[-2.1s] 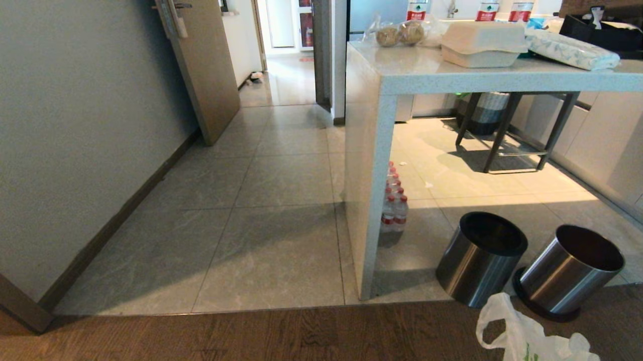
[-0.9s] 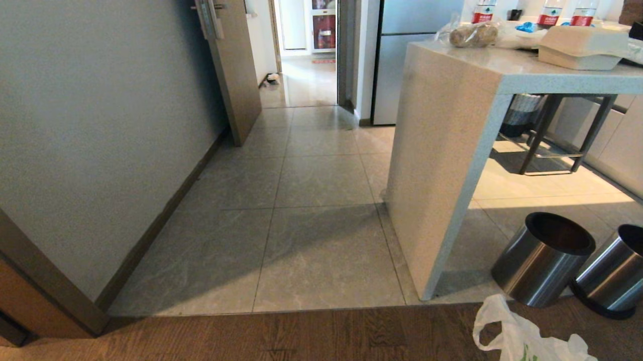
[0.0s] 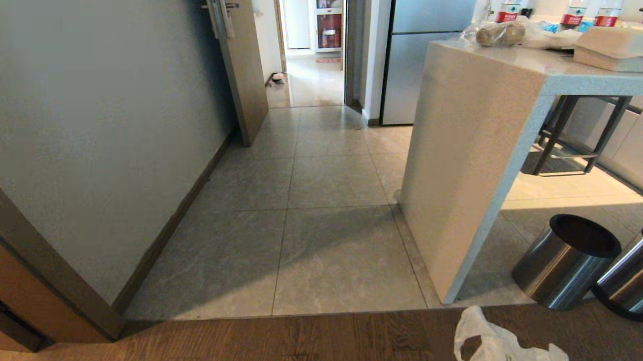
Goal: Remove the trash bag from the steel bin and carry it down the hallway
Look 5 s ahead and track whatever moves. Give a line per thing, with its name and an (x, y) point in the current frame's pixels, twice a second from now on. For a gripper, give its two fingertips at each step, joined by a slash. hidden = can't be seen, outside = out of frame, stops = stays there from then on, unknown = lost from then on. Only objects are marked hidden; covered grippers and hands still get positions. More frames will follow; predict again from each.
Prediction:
white plastic bag with green print: (502, 345) (540, 340) (518, 343) (506, 343) (502, 346) (502, 350) (520, 350) (525, 345) (520, 345) (519, 344) (525, 344)

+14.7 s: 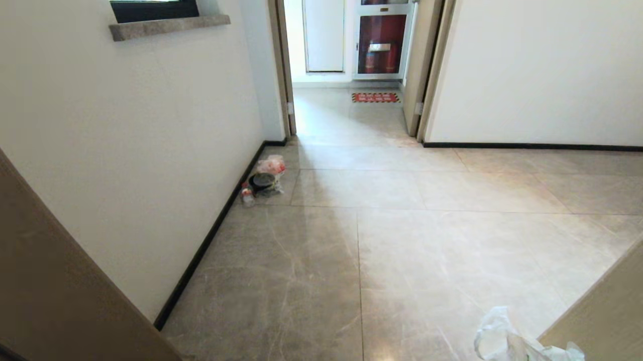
white plastic bag with green print: (518, 344) (522, 347) (537, 340) (529, 342) (519, 340) (521, 340) (523, 341) (525, 341) (528, 341) (522, 341) (522, 339)

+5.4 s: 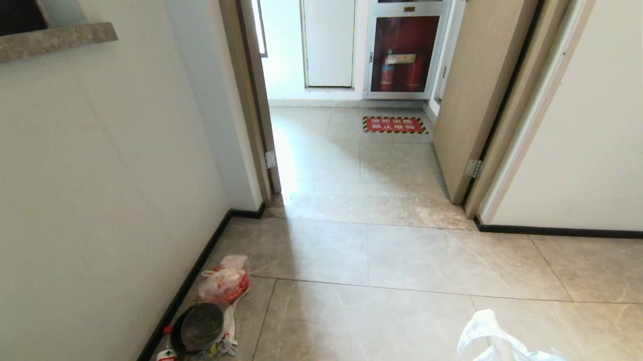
white plastic bag with green print: (499, 345) (549, 339) (548, 338) (543, 337) (543, 345) (547, 342) (533, 340) (530, 338) (545, 333) (550, 327) (545, 325)

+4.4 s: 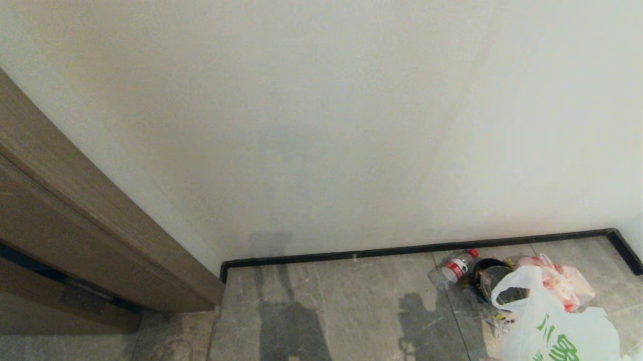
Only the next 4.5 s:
white plastic bag with green print: (551, 327) (546, 325) (541, 324) (541, 323) (542, 322) (534, 314) (526, 306) (508, 301) (472, 303) (436, 304)
robot's right gripper: outside outside outside outside outside outside outside (587, 245)/(588, 244) (497, 222)/(498, 220) (464, 248)/(483, 223)

